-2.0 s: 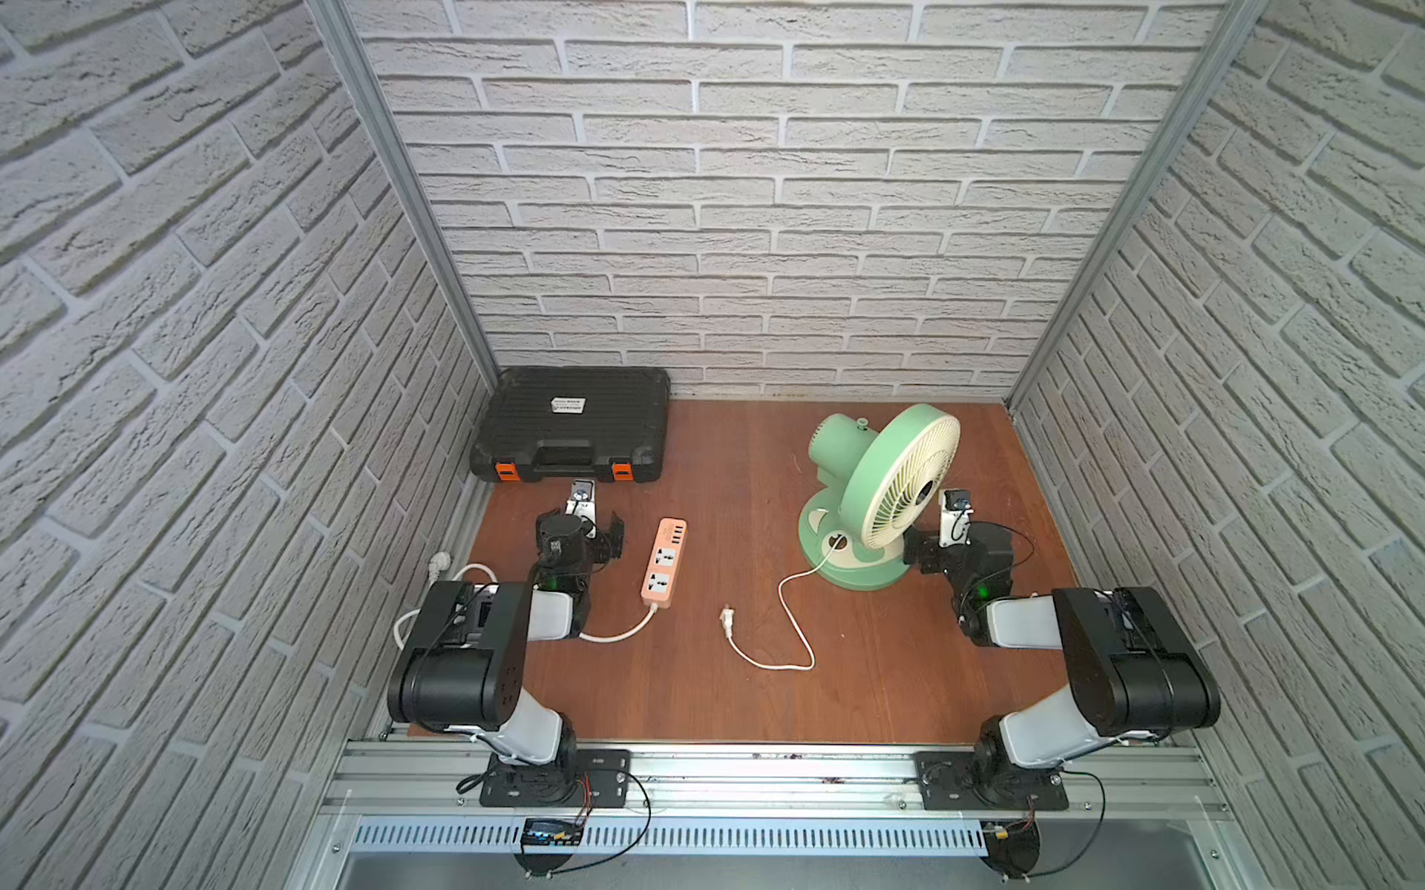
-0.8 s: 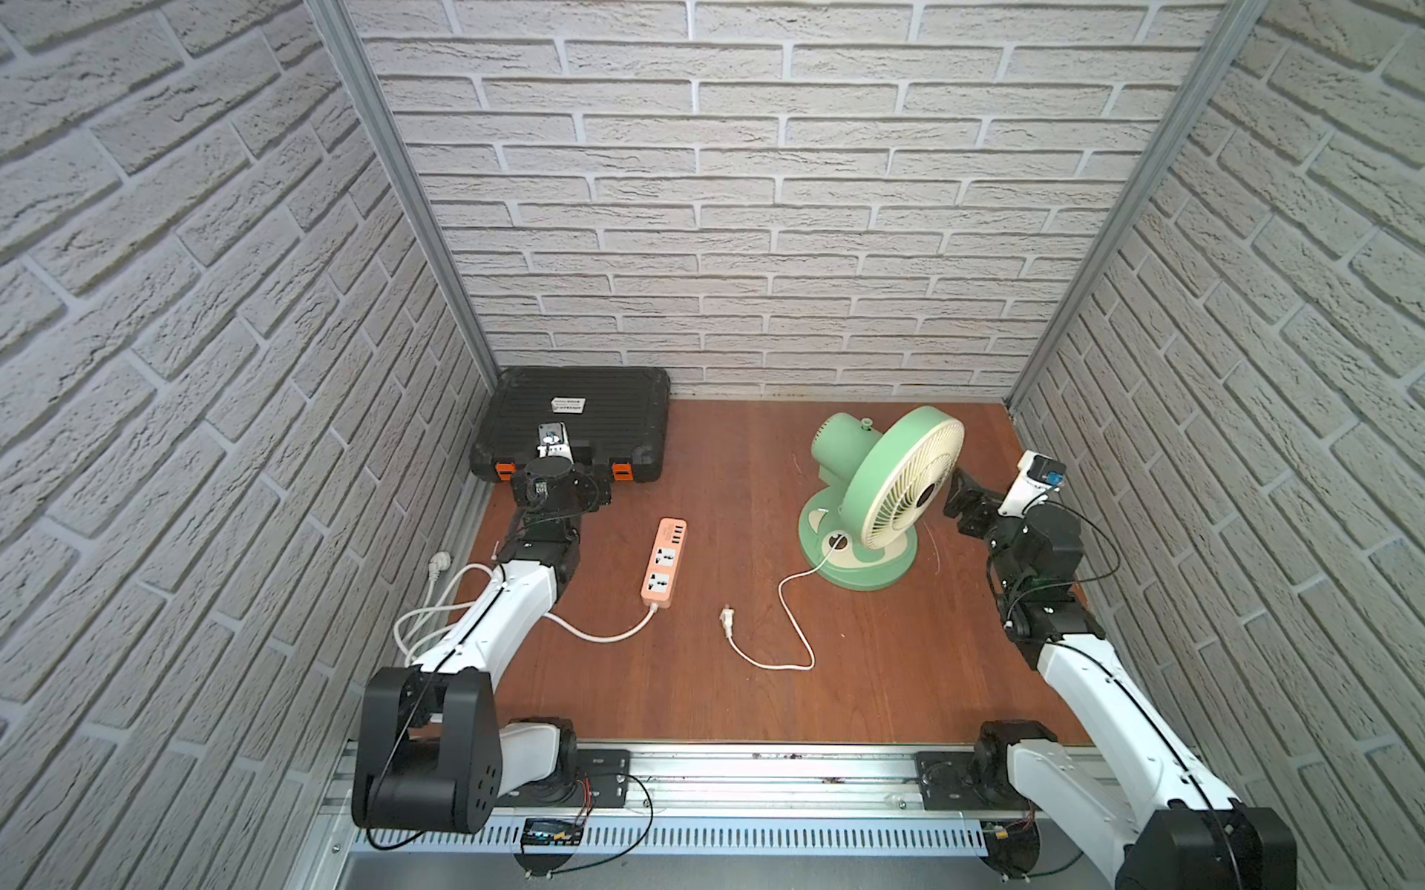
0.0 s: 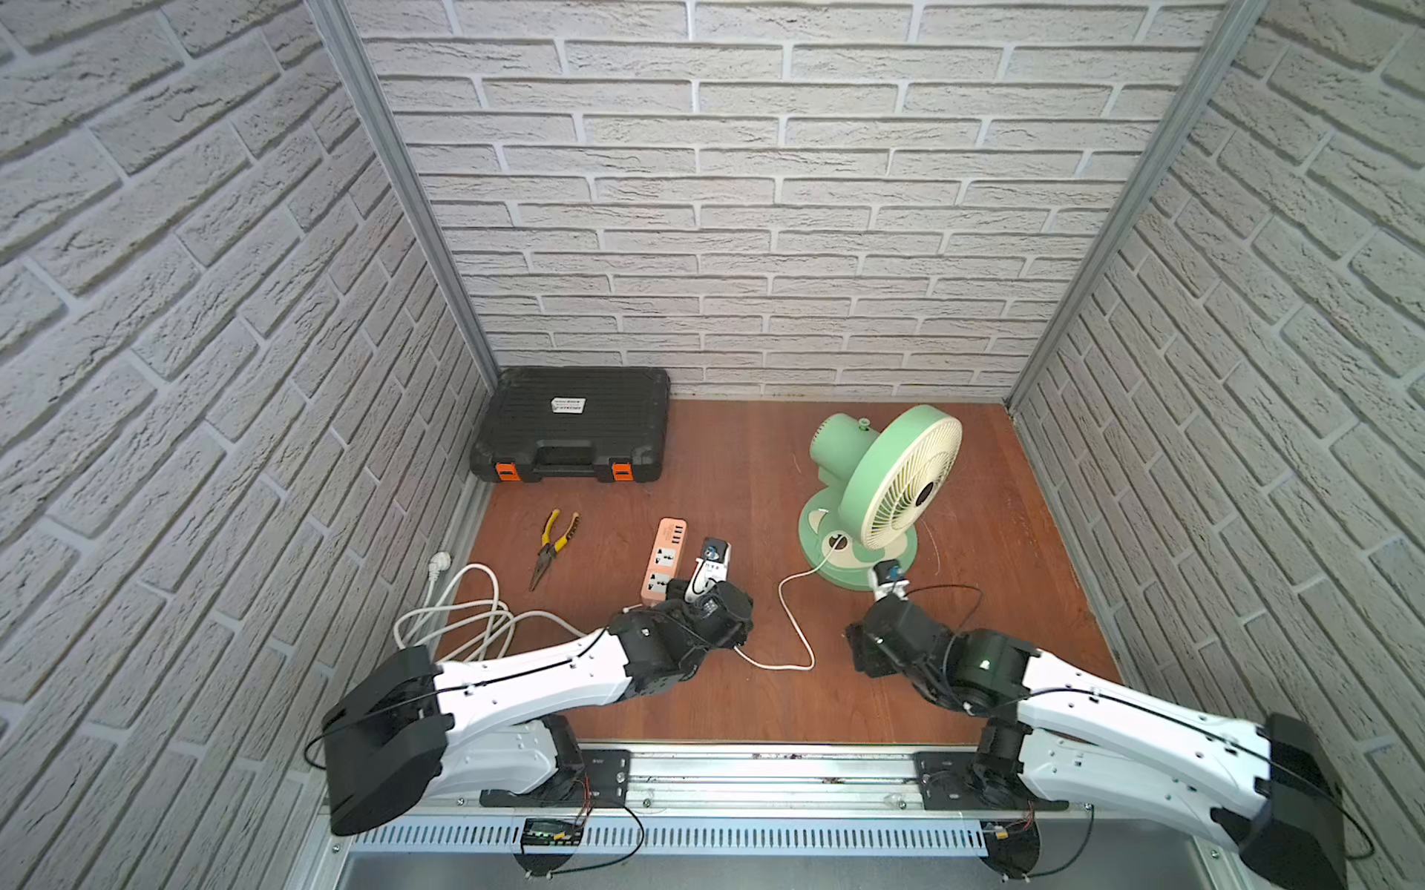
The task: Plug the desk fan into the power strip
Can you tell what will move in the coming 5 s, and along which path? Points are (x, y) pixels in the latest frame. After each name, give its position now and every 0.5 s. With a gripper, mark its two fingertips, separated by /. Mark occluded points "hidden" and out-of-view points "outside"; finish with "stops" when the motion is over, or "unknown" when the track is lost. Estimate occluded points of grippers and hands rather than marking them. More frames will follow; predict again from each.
white fan plug: hidden (728, 619) (728, 619) (728, 619) (728, 619) (742, 617) (753, 594) (755, 584) (757, 574) (734, 558) (720, 544)
robot's left gripper: (695, 581)/(741, 595) (662, 576)/(702, 575) (611, 584)/(653, 576) (624, 589)/(664, 583) (645, 580)/(683, 577) (708, 571)/(737, 580) (747, 563)/(762, 577) (771, 572)/(779, 580) (761, 562)/(765, 566) (717, 552)/(723, 553) (715, 529)/(721, 528)
robot's right gripper: (849, 629)/(887, 623) (724, 667)/(753, 647) (721, 672)/(749, 651) (724, 676)/(744, 659) (738, 668)/(739, 666) (752, 656)/(753, 654) (774, 639)/(775, 637) (779, 632)/(780, 630) (780, 625)/(781, 622) (785, 589)/(800, 575) (728, 627)/(738, 615)

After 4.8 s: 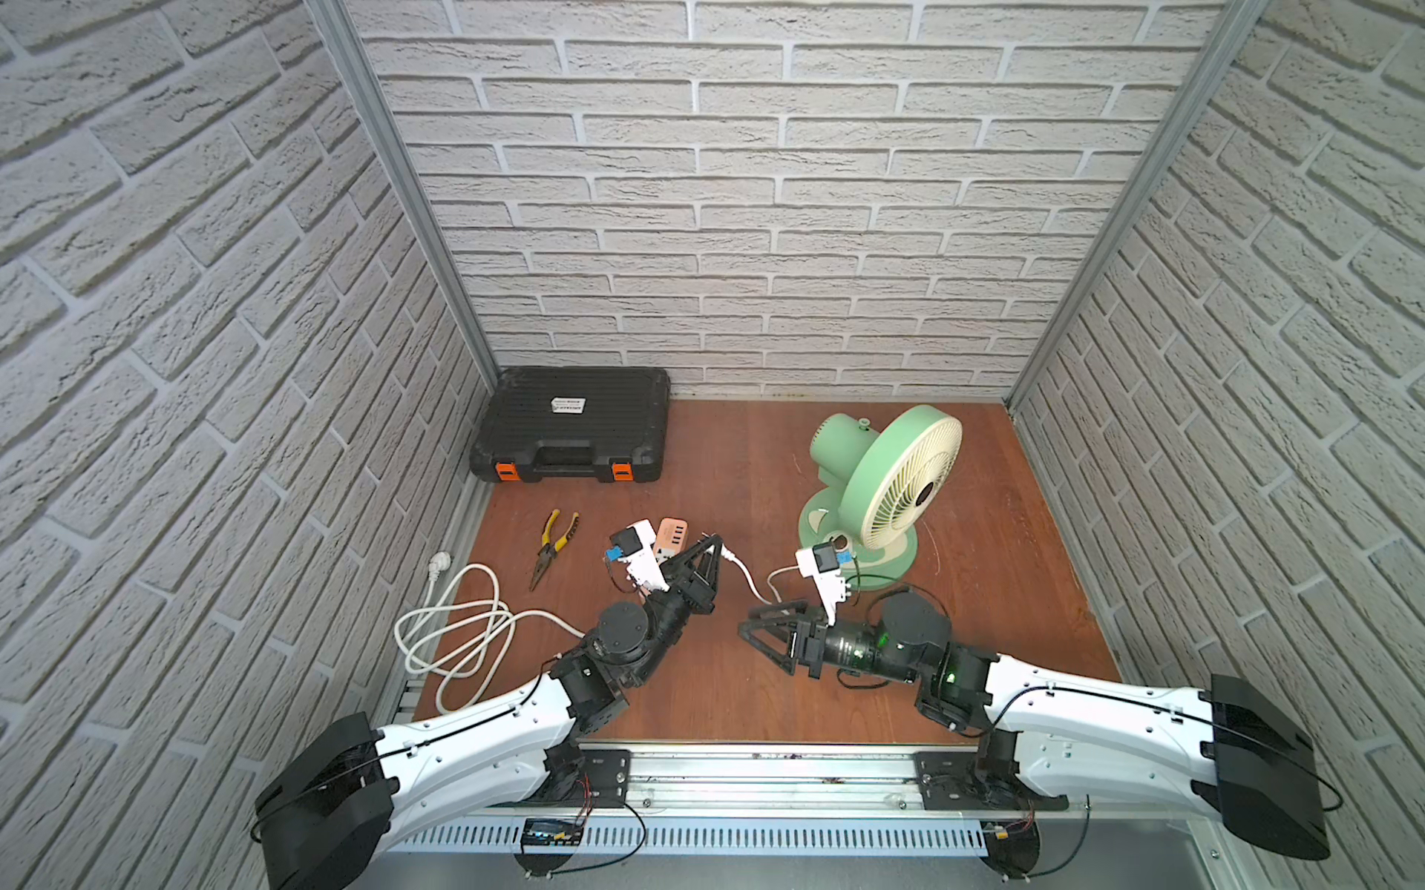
white fan plug: (717, 547) (724, 538) (726, 538) (722, 540) (724, 536) (735, 523) (748, 540) (763, 564) (777, 587) stops
robot's left gripper: (711, 538)/(718, 538) (721, 529)/(727, 528) (721, 529)/(727, 528) (715, 533)/(720, 532) (709, 533)/(714, 531) (697, 546)/(724, 542) (701, 543)/(750, 582) (751, 568)/(786, 628) (773, 572)/(798, 622) (765, 561)/(792, 605) (772, 576)/(790, 608)
robot's right gripper: (741, 628)/(749, 615) (734, 594)/(749, 588) (736, 558)/(745, 558) (734, 553)/(739, 552) (727, 544)/(729, 543) (741, 534)/(742, 534) (787, 522)/(789, 521) (799, 571)/(802, 570) (792, 582)/(795, 581) stops

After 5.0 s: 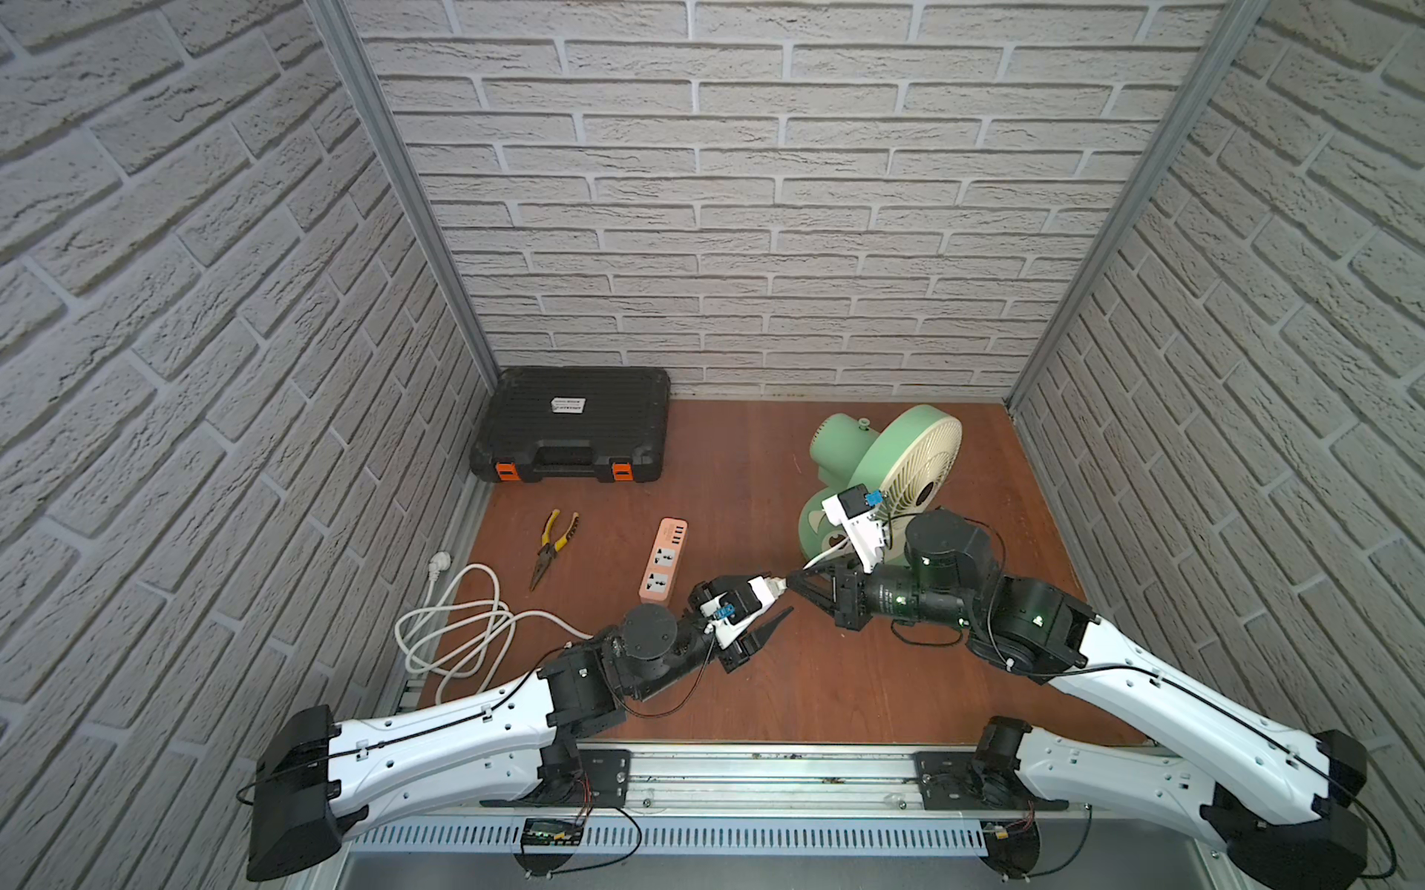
white fan plug: (775, 587) (775, 587) (775, 587) (776, 588) (777, 589) (792, 583) (810, 574) (810, 582) (805, 591) stops
robot's left gripper: (772, 576)/(790, 608) (774, 579)/(786, 599) (774, 581)/(785, 599) (775, 580)/(786, 597) (775, 579)/(787, 596) (762, 560)/(797, 611) (692, 540)/(747, 571) (590, 579)/(642, 561) (603, 602)/(649, 579) (635, 585)/(686, 577) (634, 592)/(681, 590)
robot's right gripper: (788, 580)/(791, 578) (790, 582)/(792, 580) (789, 583)/(791, 581) (774, 581)/(794, 575) (772, 587)/(783, 582) (784, 579)/(791, 576) (811, 569)/(820, 568) (821, 574)/(830, 573) (801, 590)/(810, 588) stops

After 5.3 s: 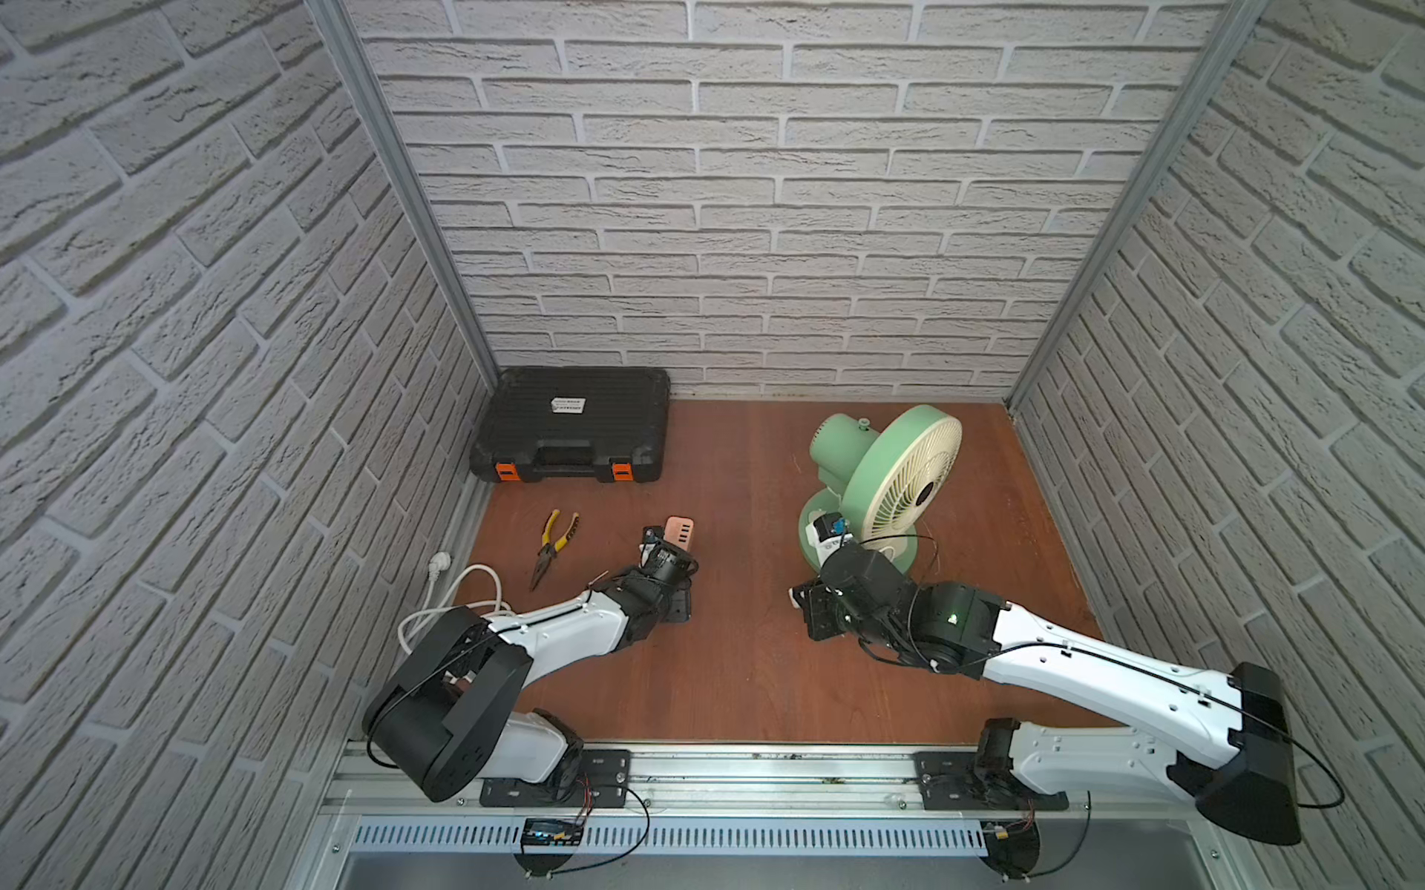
white fan plug: (797, 596) (797, 596) (795, 594) (788, 590) (779, 592) (779, 594) (779, 596) (771, 598) (757, 596) hidden hidden
orange power strip: (670, 558) (698, 561) (718, 567) (719, 570) (719, 571) stops
robot's left gripper: (649, 594)/(683, 595) (682, 595)/(709, 599) (696, 602)/(723, 608) (679, 581)/(719, 586) (671, 592)/(718, 597) (688, 588)/(725, 595) (683, 587)/(711, 591) (685, 598)/(716, 599) (666, 587)/(716, 585) (648, 606)/(661, 604) (675, 594)/(675, 594)
robot's right gripper: (794, 593)/(803, 590) (795, 591)/(804, 589) (795, 591)/(804, 590) (784, 584)/(793, 582) (776, 591)/(785, 589) (777, 595)/(785, 593) (776, 596)/(785, 595) (769, 600)/(778, 598) (752, 594)/(761, 593) (722, 585)/(730, 583) (715, 594)/(723, 593)

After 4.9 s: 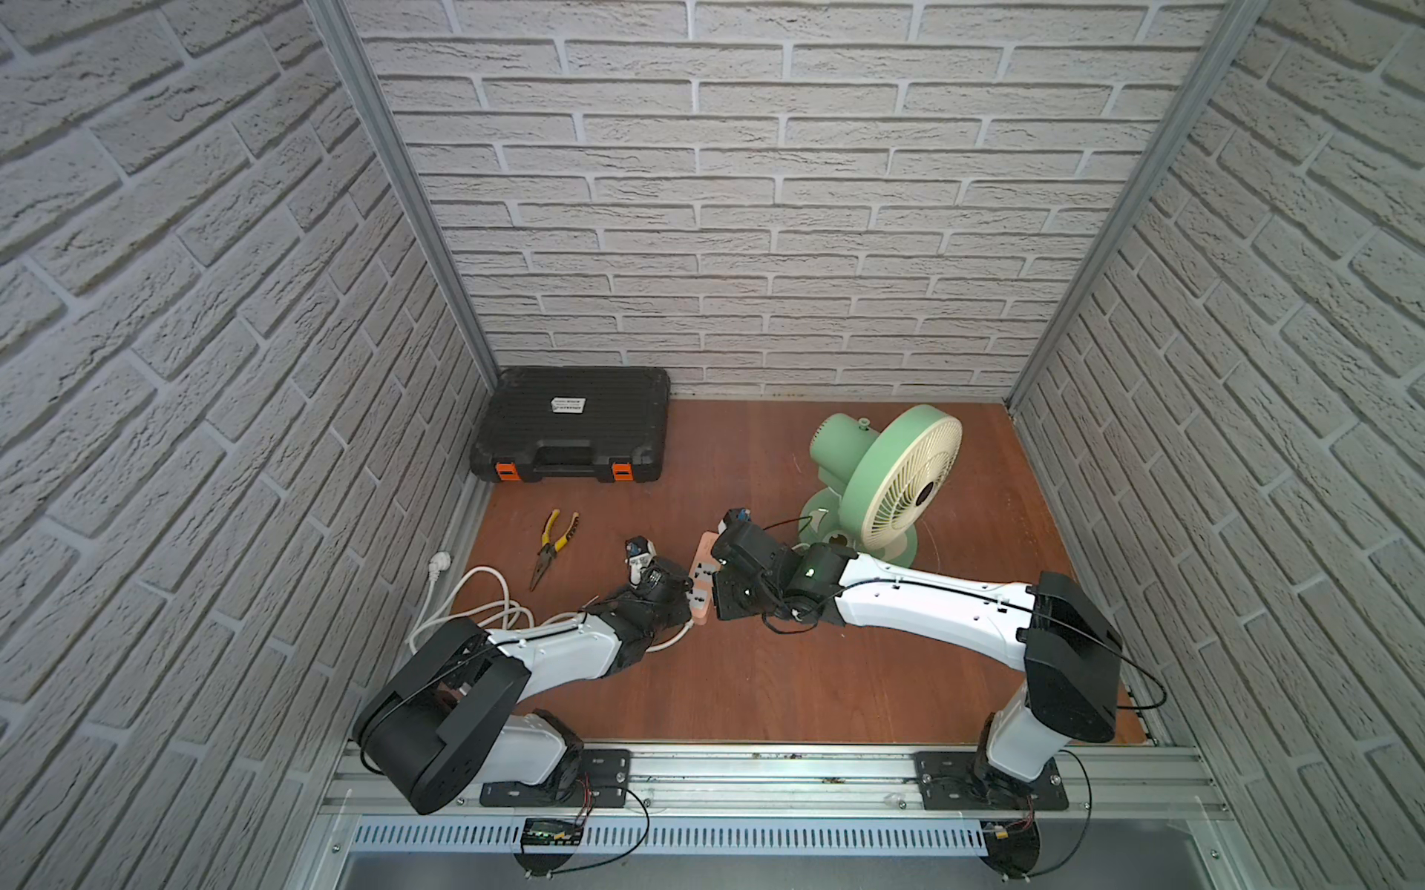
orange power strip: (706, 576) (721, 576) (728, 576) (735, 576) (733, 576) (737, 570) (737, 570) (725, 572) (705, 581) (712, 584) (717, 585)
robot's left gripper: (669, 596)/(671, 596) (699, 598)/(699, 598) (712, 595)/(712, 594) (687, 608)/(693, 607) (686, 622)/(710, 624) (697, 588)/(747, 598) (709, 585)/(753, 591) (708, 577)/(735, 580) (686, 599)/(713, 592) (706, 593)/(733, 584) (690, 605)/(728, 590)
robot's right gripper: (715, 594)/(724, 593) (720, 586)/(729, 585) (741, 569)/(749, 569) (748, 561)/(757, 561) (762, 572)/(770, 571) (778, 582)/(786, 581) (786, 591)/(794, 591) (785, 587)/(794, 587) (772, 591)/(781, 591) (768, 593)/(777, 593) (759, 588)/(767, 587)

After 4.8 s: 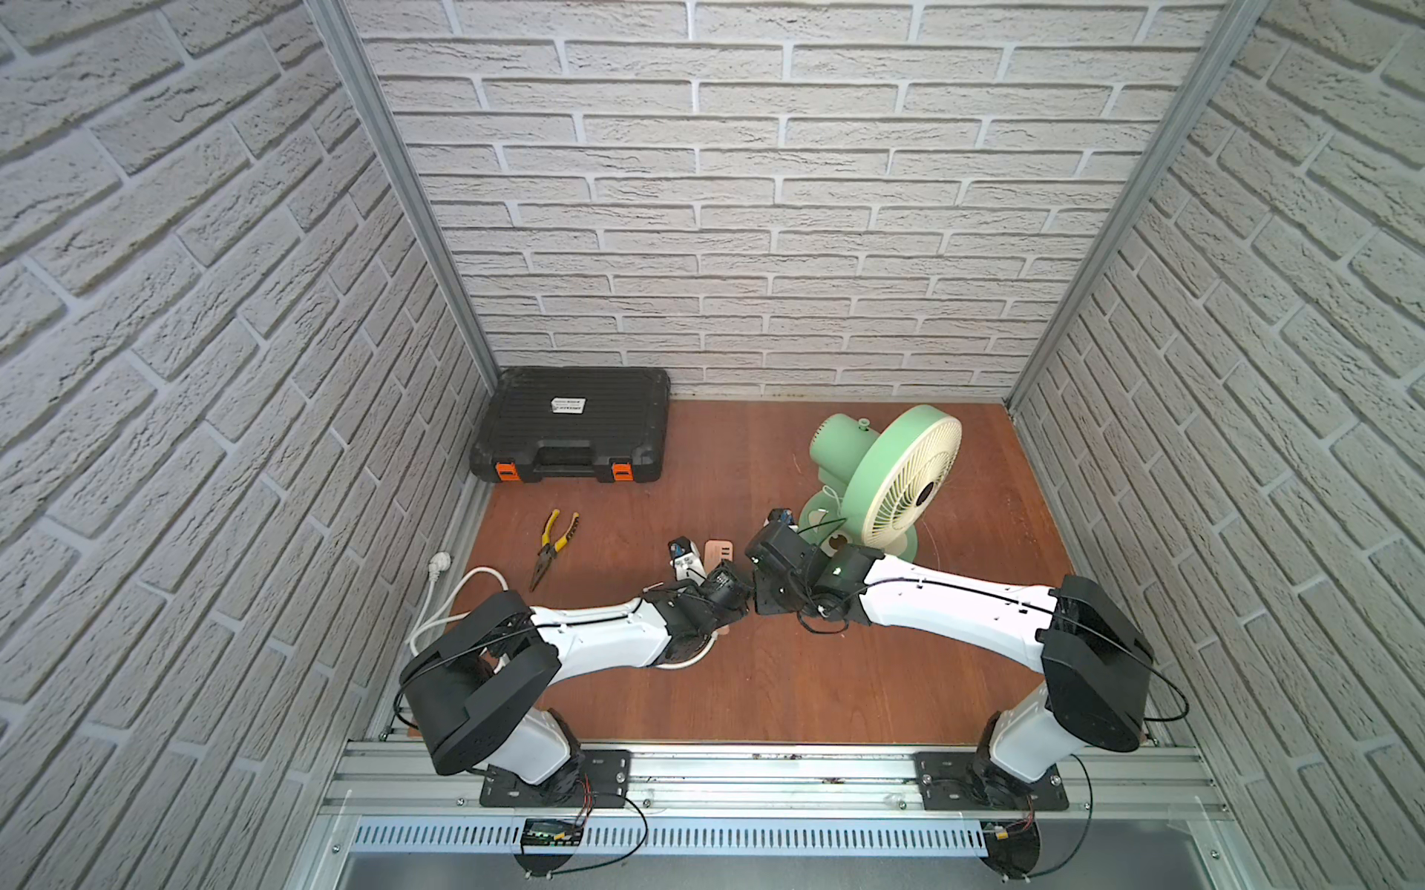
robot's left gripper: (696, 602)/(734, 589) (681, 604)/(705, 593) (673, 610)/(674, 610) (694, 610)/(695, 610) (703, 606)/(704, 606) (707, 605)/(708, 604) (710, 604)/(710, 604) (710, 604)/(711, 604) stops
robot's right gripper: (761, 588)/(769, 587) (748, 585)/(757, 584) (726, 581)/(734, 581) (719, 578)/(727, 577) (717, 581)/(725, 580) (720, 556)/(728, 555) (724, 561)/(732, 561) stops

